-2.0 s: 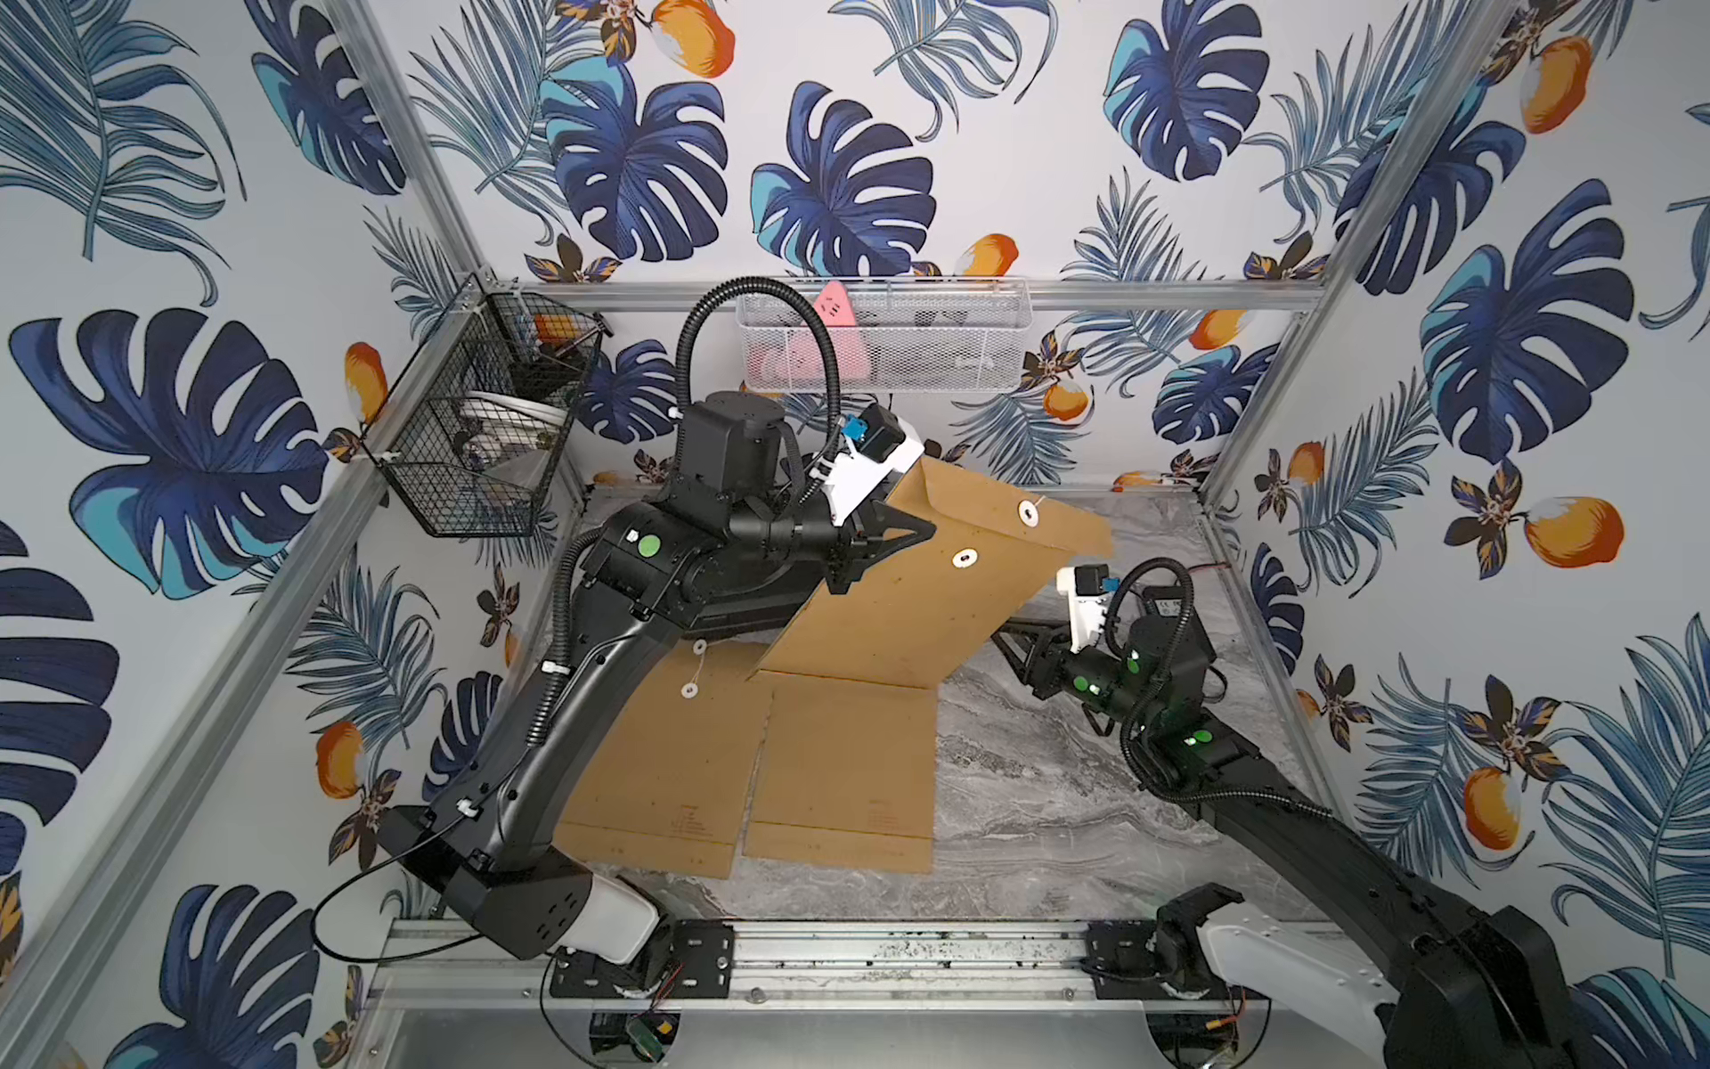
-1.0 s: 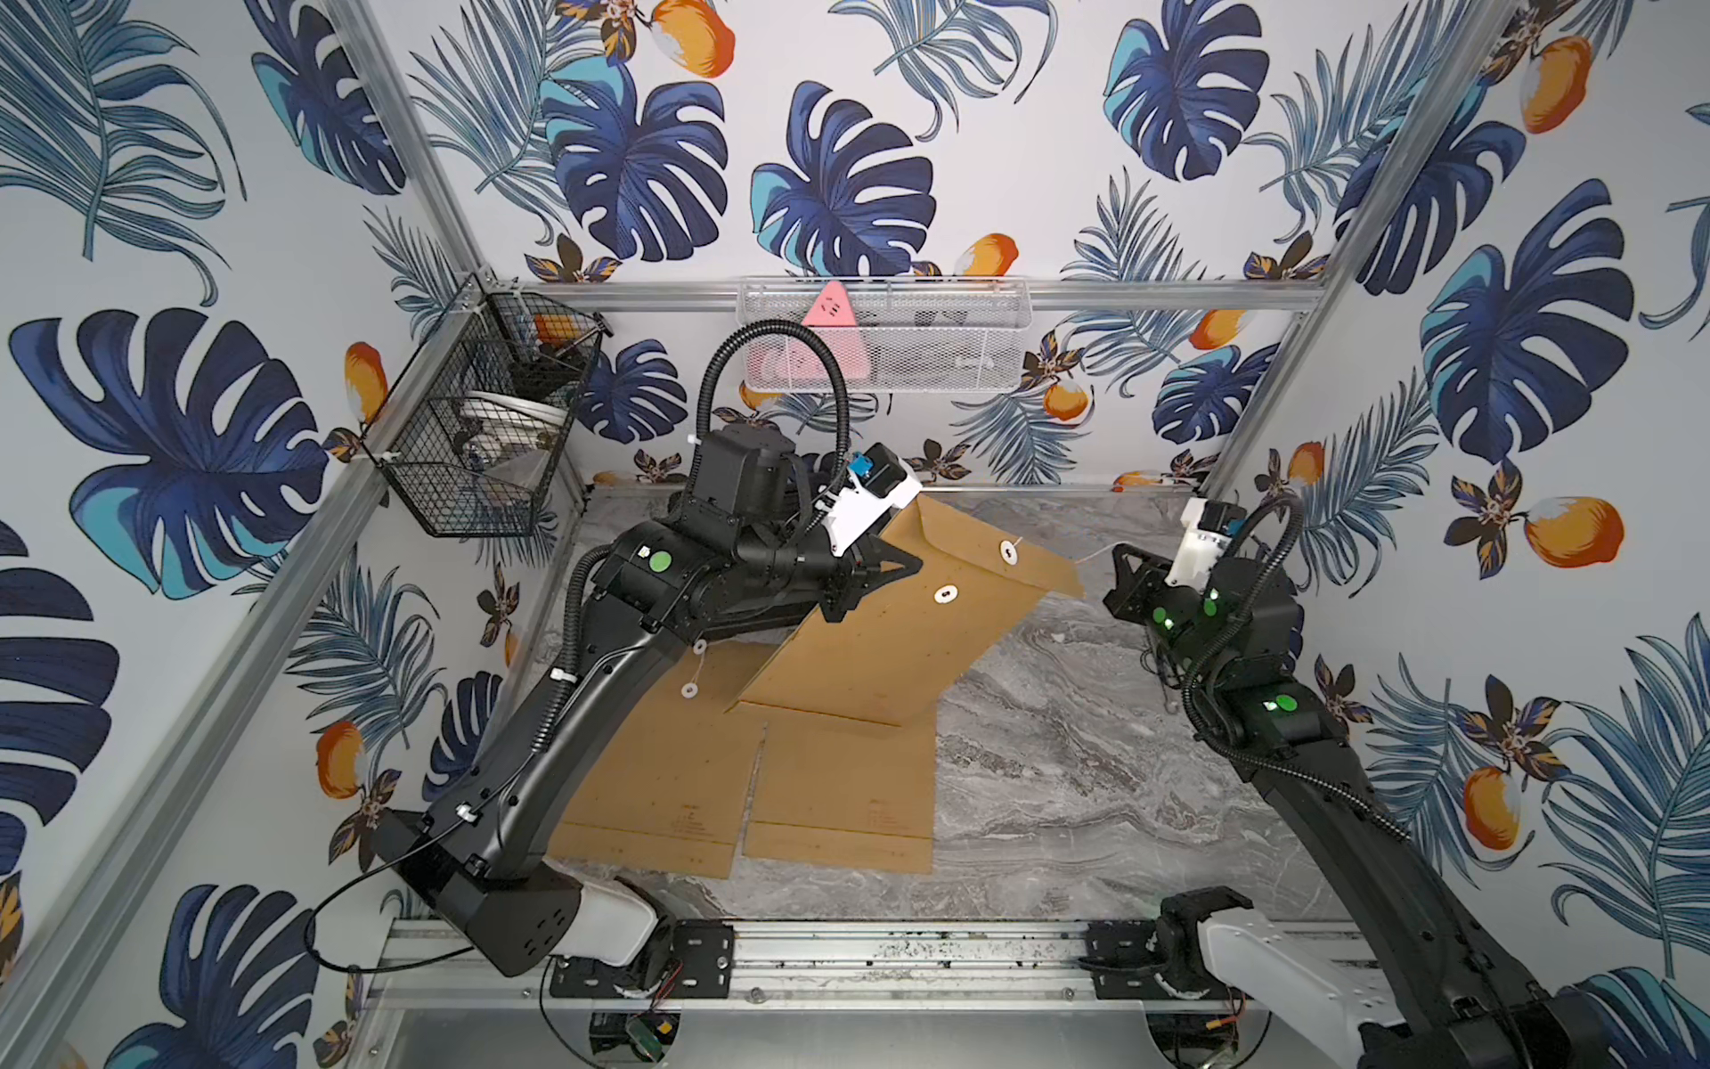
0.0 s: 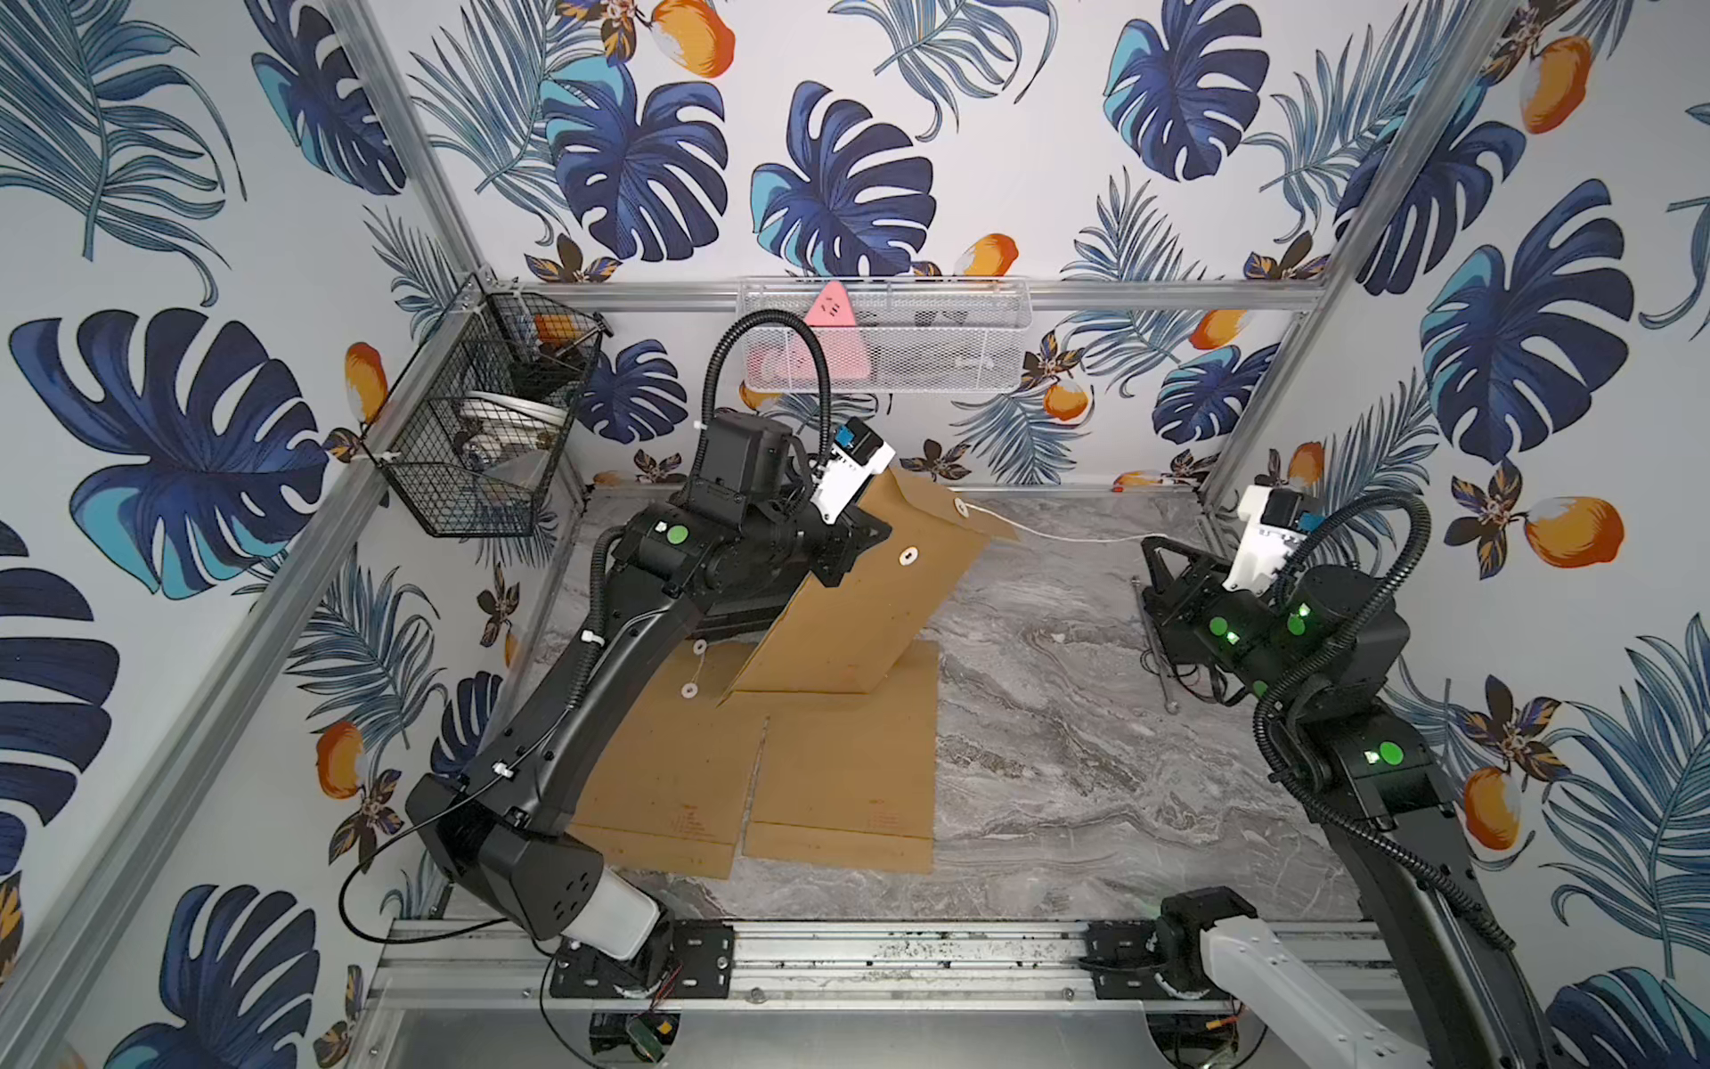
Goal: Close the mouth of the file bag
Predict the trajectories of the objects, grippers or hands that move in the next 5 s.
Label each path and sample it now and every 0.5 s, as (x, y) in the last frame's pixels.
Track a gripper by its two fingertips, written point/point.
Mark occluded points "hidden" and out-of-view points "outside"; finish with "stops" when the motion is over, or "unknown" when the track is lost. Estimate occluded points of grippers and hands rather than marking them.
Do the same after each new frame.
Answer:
brown string-tie file bag: (866, 588) (907, 563) (939, 546) (952, 546) (962, 554) (970, 561) (983, 588) (986, 591) (982, 593) stops
robot's left gripper: (888, 530)/(889, 531) (911, 498)/(912, 498) (926, 481)/(927, 482) (939, 491)/(939, 492) (956, 511)/(957, 512) (967, 529)/(968, 530) (967, 525)/(967, 526) (978, 537)/(979, 538) (985, 538)/(986, 538) (987, 532)/(987, 533) (961, 527)/(962, 527)
robot's right gripper: (1147, 538)/(1149, 539) (1011, 614)/(1011, 614) (903, 654)/(903, 654) (880, 662)/(881, 661) (881, 665)/(882, 665) (908, 659)/(909, 658) (912, 671)/(912, 671) (863, 688)/(864, 687) (880, 672)/(880, 672) (919, 653)/(920, 653) (930, 665)/(930, 665)

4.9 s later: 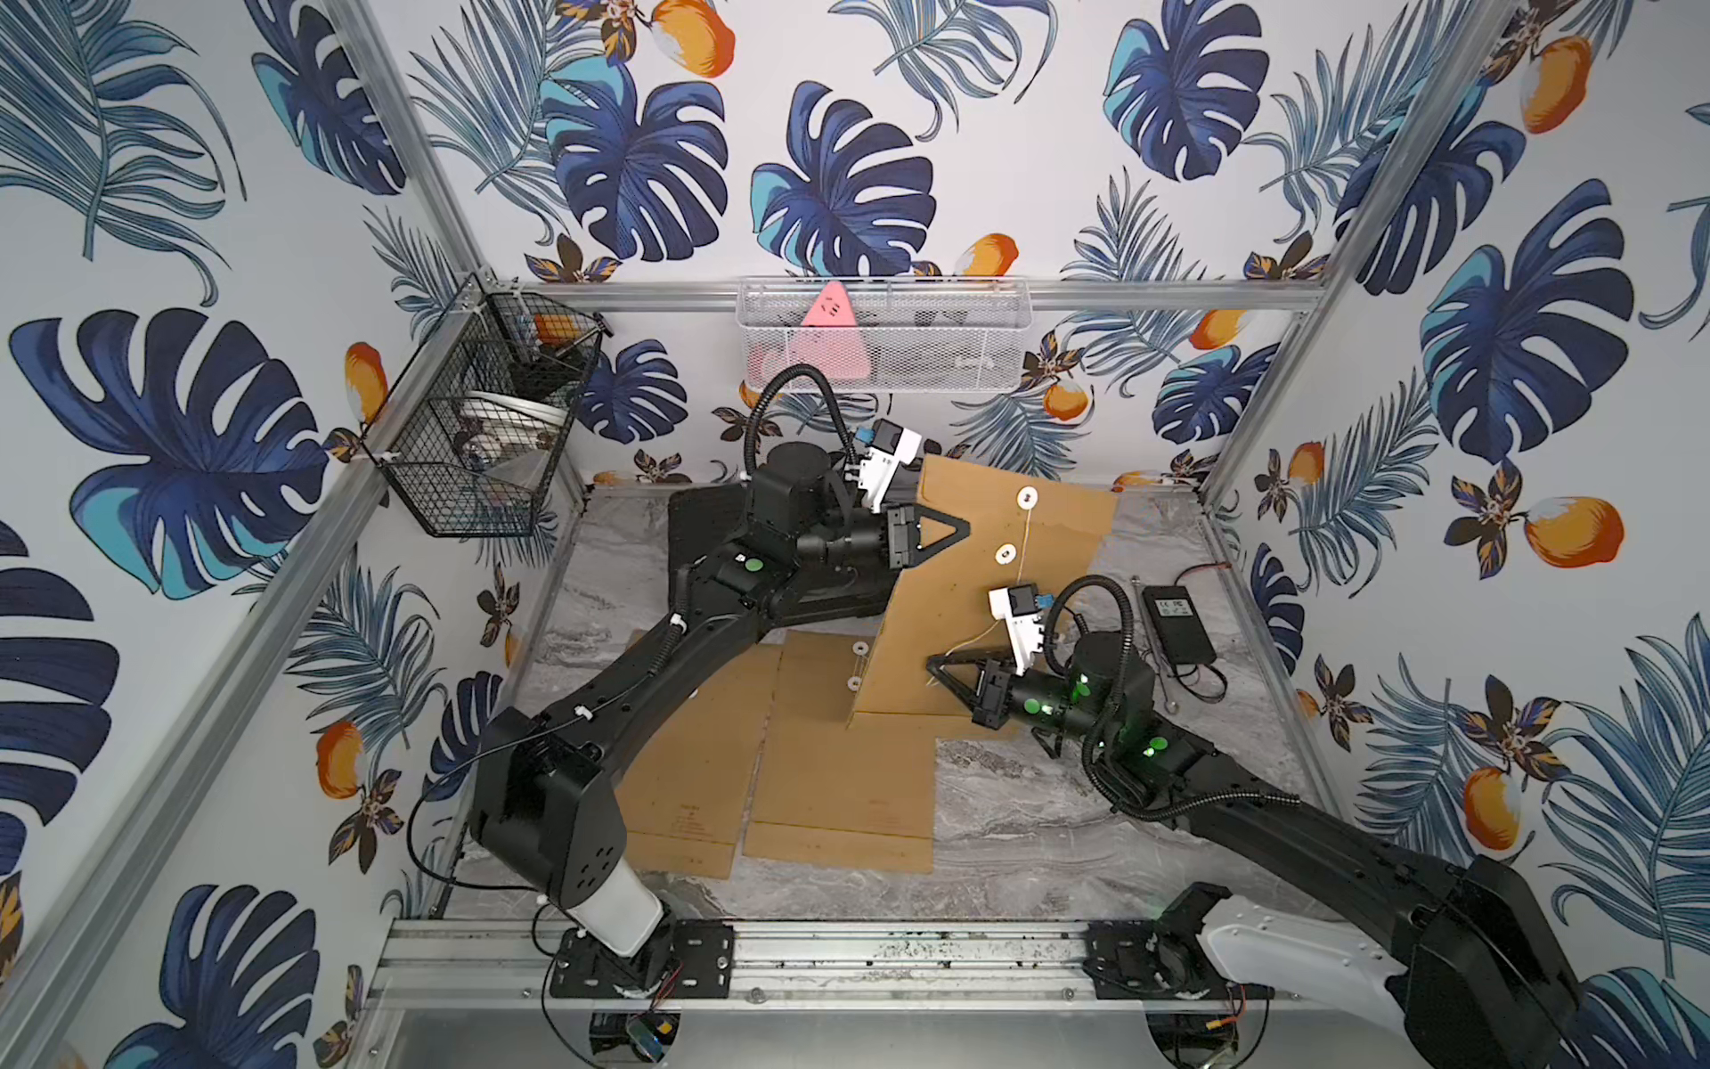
brown string-tie file bag: (975, 596) (960, 583) (967, 580) (980, 579) (998, 575) (1010, 567) stops
robot's left gripper: (966, 526)/(967, 526) (945, 517)/(946, 517) (946, 511)/(947, 511) (959, 514)/(960, 514) (981, 519)/(981, 519) (995, 521)/(995, 521) (1003, 527)/(1003, 526) (1004, 530)/(1004, 529) (1005, 529)/(1005, 529) (1004, 534)/(1004, 534) (988, 527)/(987, 526)
robot's right gripper: (929, 663)/(930, 663) (946, 674)/(946, 674) (923, 673)/(923, 673) (912, 668)/(912, 668) (917, 664)/(917, 664) (932, 655)/(933, 655) (948, 650)/(949, 650) (975, 643)/(976, 643) (992, 637)/(992, 637) (1013, 626)/(1014, 626) (1028, 619)/(1029, 619)

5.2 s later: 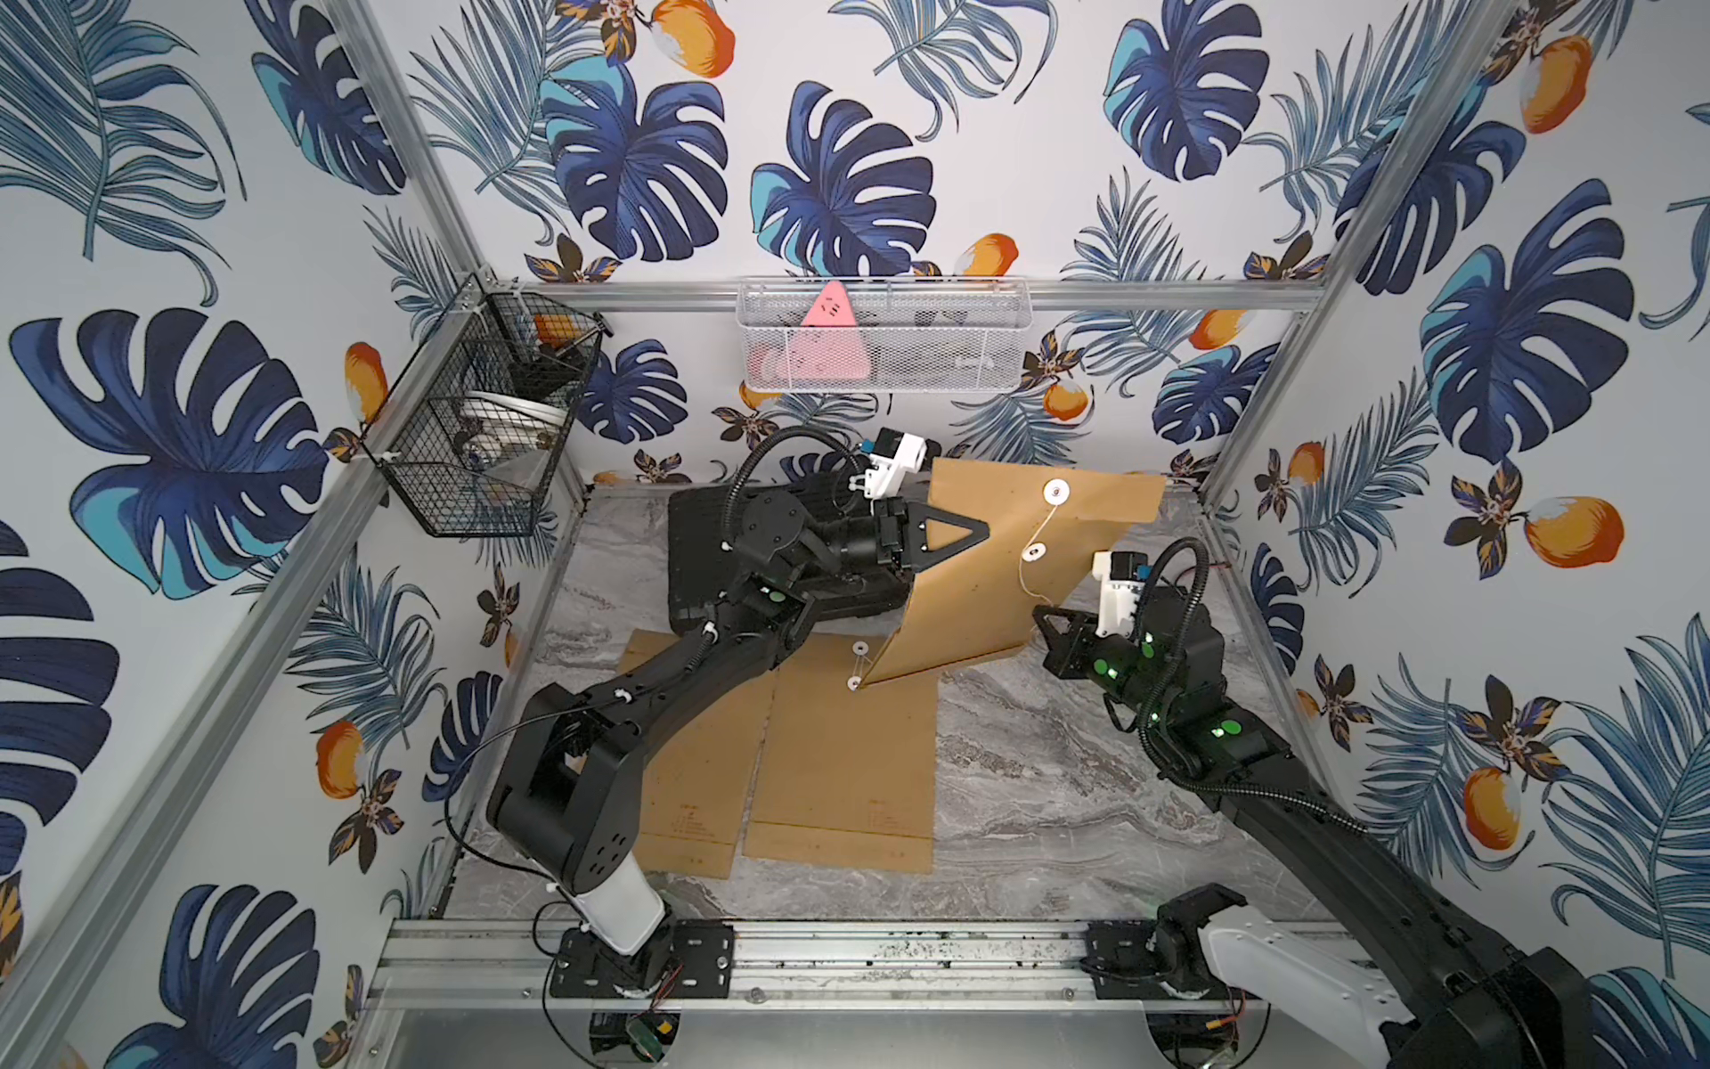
brown string-tie file bag: (1007, 564) (1002, 567) (1005, 575) (1005, 577) (1008, 578) (1009, 568) (1008, 559) (991, 563) (972, 581) (966, 602) (965, 613)
robot's left gripper: (986, 529)/(986, 529) (979, 531)/(979, 531) (981, 522)/(981, 521) (983, 522)/(983, 521) (988, 527)/(988, 526) (989, 527)/(989, 526) (989, 518)/(989, 518) (952, 498)/(952, 498) (936, 517)/(936, 516) (933, 535)/(933, 535) (932, 543)/(932, 543)
robot's right gripper: (1036, 611)/(1037, 611) (1044, 608)/(1046, 608) (972, 644)/(973, 644) (925, 657)/(926, 657) (890, 661)/(890, 661) (903, 658)/(904, 657) (943, 651)/(944, 651) (988, 643)/(989, 643) (1069, 587)/(1070, 587) (1098, 556)/(1099, 556) (1103, 538)/(1104, 538)

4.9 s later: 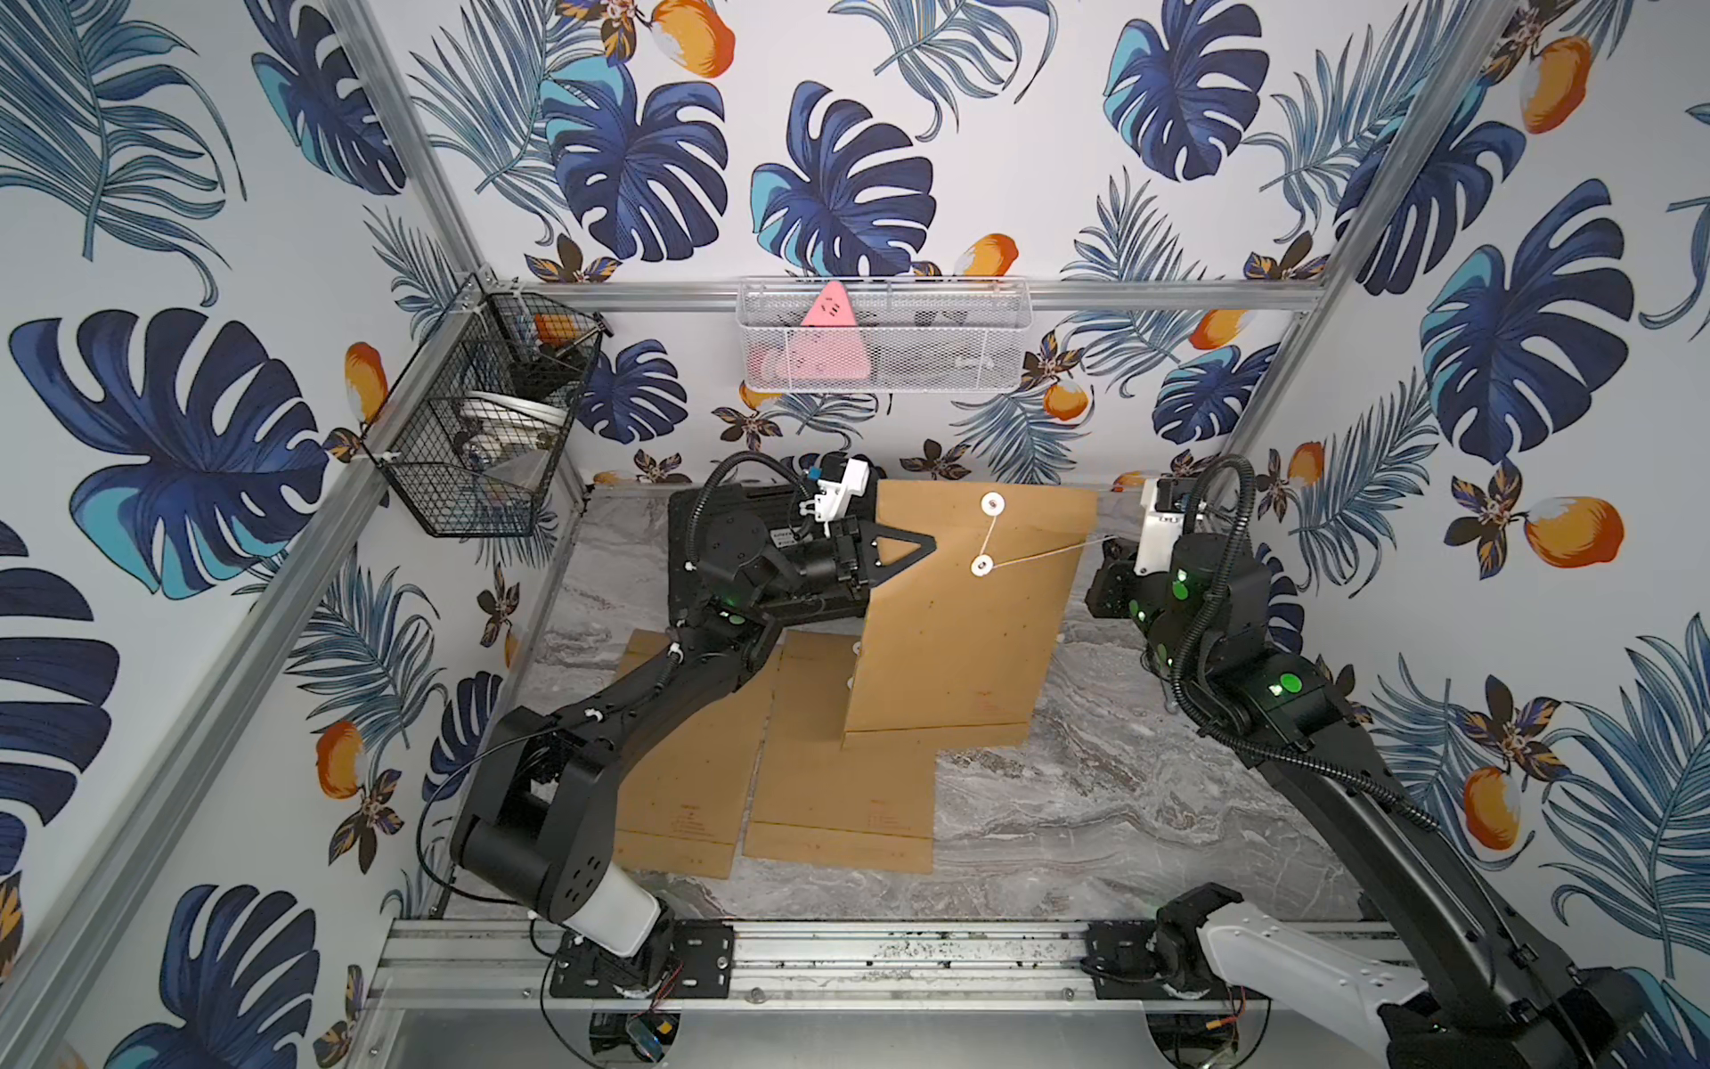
brown string-tie file bag: (965, 609) (967, 629) (968, 649) (970, 669) (973, 688) (974, 703) (969, 684) (967, 661) (964, 651) stops
robot's left gripper: (932, 542)/(932, 542) (945, 570)/(946, 570) (967, 605)/(967, 605) (965, 608)/(966, 608) (975, 620)/(976, 621) (976, 632)/(976, 633) (969, 610)/(969, 610) (972, 597)/(973, 597) stops
robot's right gripper: (1107, 541)/(1108, 541) (1085, 509)/(1086, 509) (1075, 523)/(1077, 523) (1090, 535)/(1091, 535) (1074, 537)/(1075, 537) (1028, 555)/(1029, 555) (1005, 599)/(1007, 599) (1007, 629)/(1008, 629) (1008, 628)/(1009, 628) (1019, 619)/(1020, 619) (1041, 598)/(1042, 599)

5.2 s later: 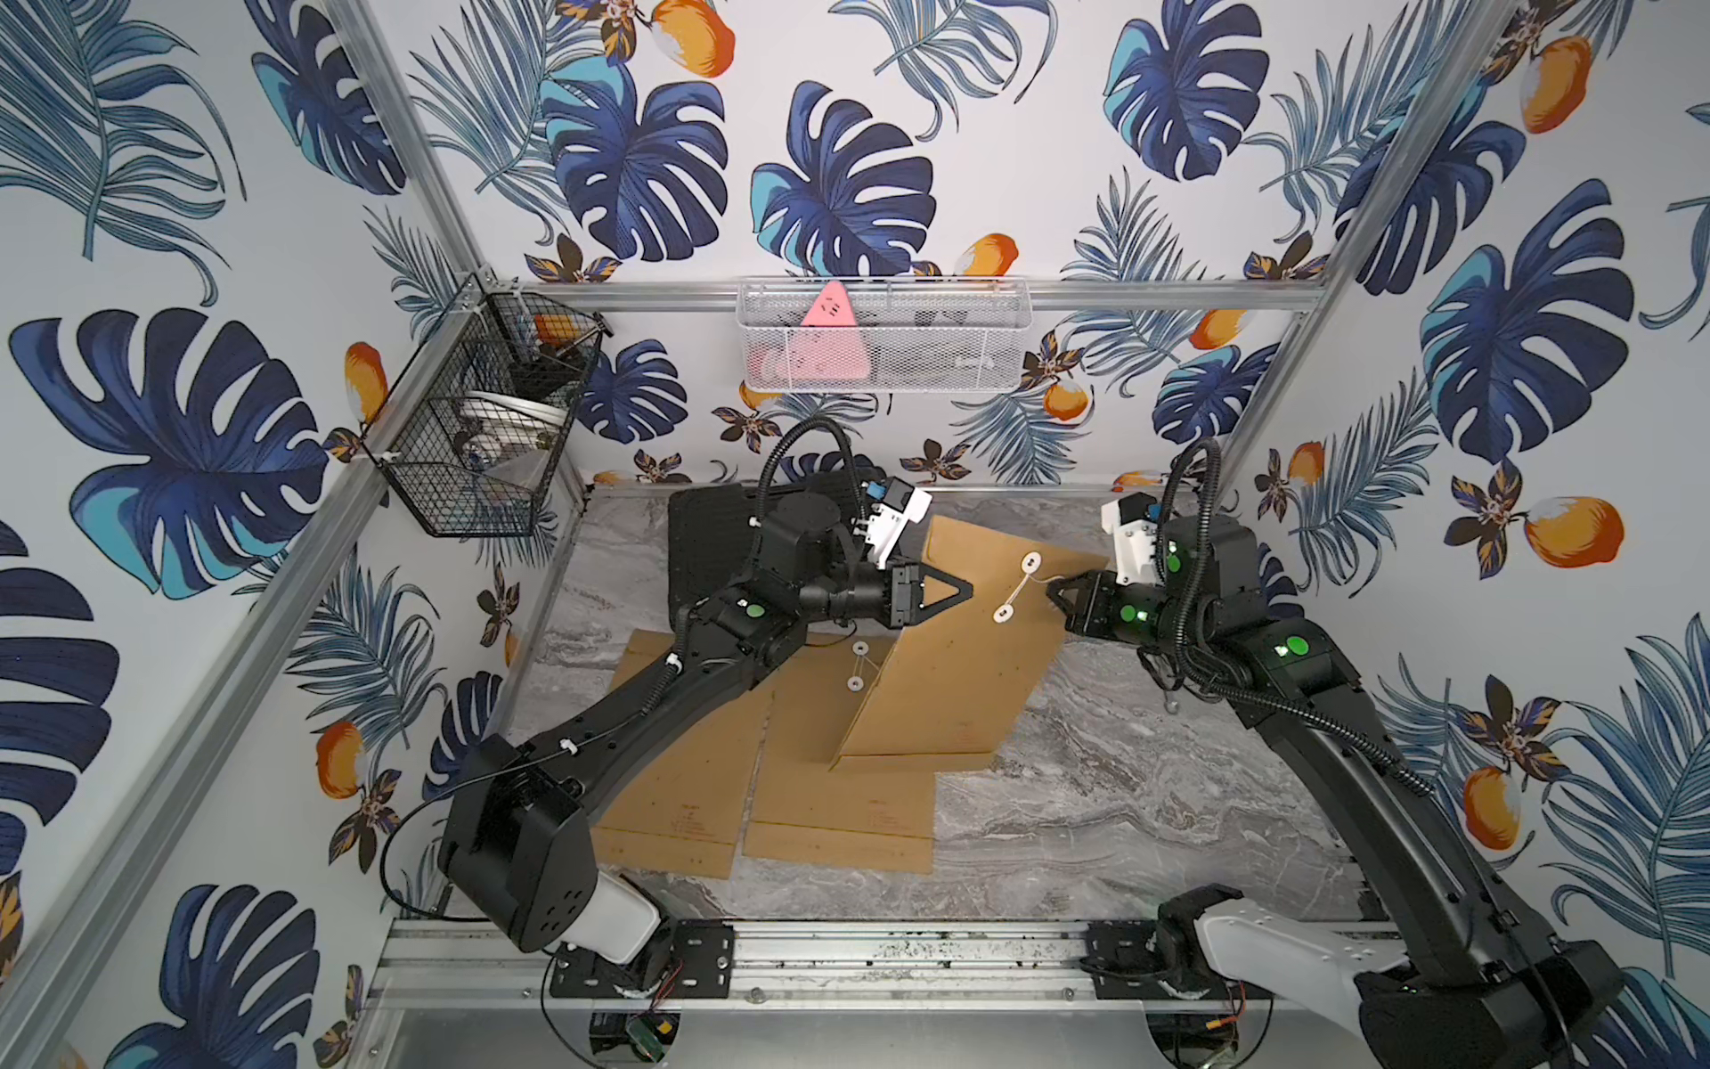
brown string-tie file bag: (965, 644) (959, 648) (950, 672) (953, 711) (951, 712) (949, 714) (954, 711) (962, 716) (954, 722) (940, 663) (1001, 680)
robot's left gripper: (969, 589)/(970, 589) (960, 582)/(961, 583) (956, 610)/(956, 610) (962, 636)/(963, 637) (962, 639)/(963, 640) (958, 634)/(958, 635) (962, 636)/(963, 636) (968, 639)/(968, 639) (963, 641)/(964, 641) (937, 592)/(938, 592) (978, 609)/(979, 609)
robot's right gripper: (1050, 589)/(1050, 589) (1037, 603)/(1038, 603) (1045, 588)/(1048, 589) (1032, 594)/(1035, 594) (1014, 604)/(1015, 605) (1050, 607)/(1050, 607) (1053, 590)/(1054, 590) (1016, 585)/(1017, 585) (1006, 598)/(1008, 598) (1010, 599)/(1032, 603) (1061, 575)/(1093, 589)

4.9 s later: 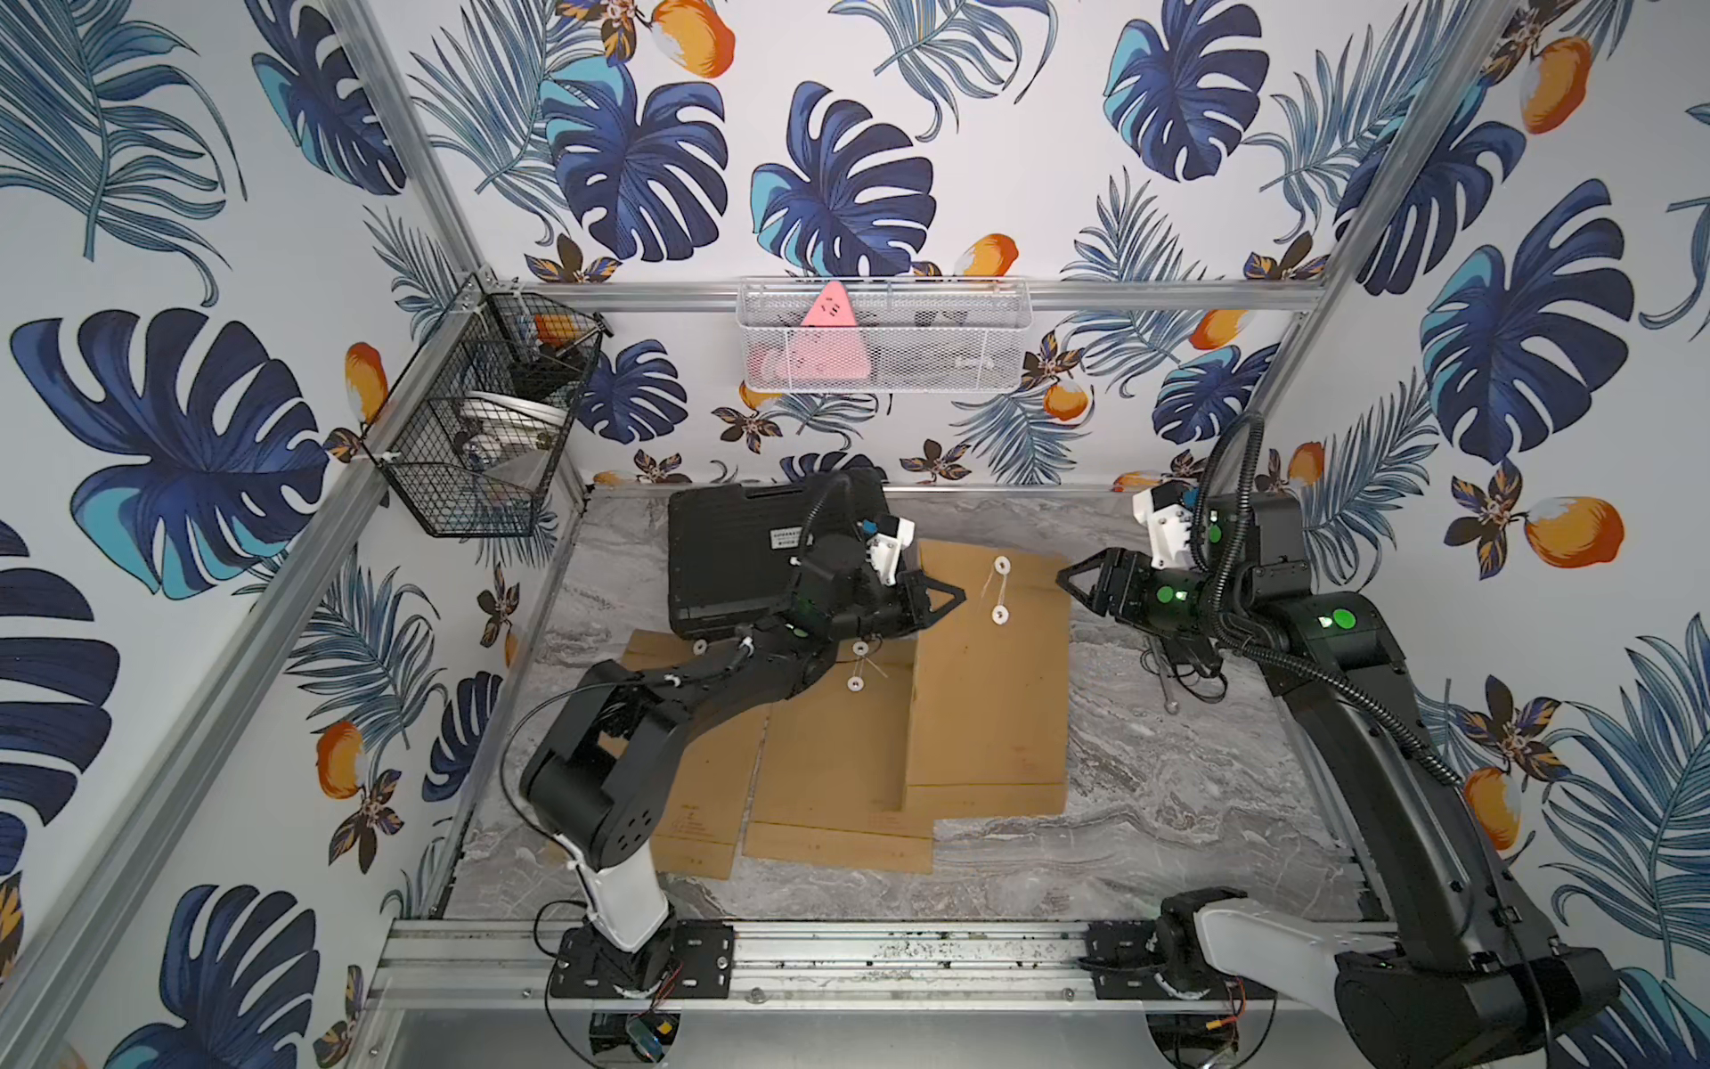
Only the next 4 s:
brown string-tie file bag: (989, 676) (1050, 695) (1055, 716) stops
robot's left gripper: (961, 594)/(962, 594) (997, 620)/(1006, 618) (875, 645)/(926, 652) (720, 643)/(784, 648) (648, 661)/(714, 652) (635, 660)/(700, 647) (635, 668)/(702, 653) (670, 654)/(733, 655) (665, 645)/(729, 641)
robot's right gripper: (1058, 578)/(1089, 591) (1067, 580)/(1104, 596) (1072, 552)/(1127, 578) (1124, 618)/(1192, 641) (1117, 607)/(1182, 629) (1101, 645)/(1165, 662) (1112, 635)/(1174, 654) stops

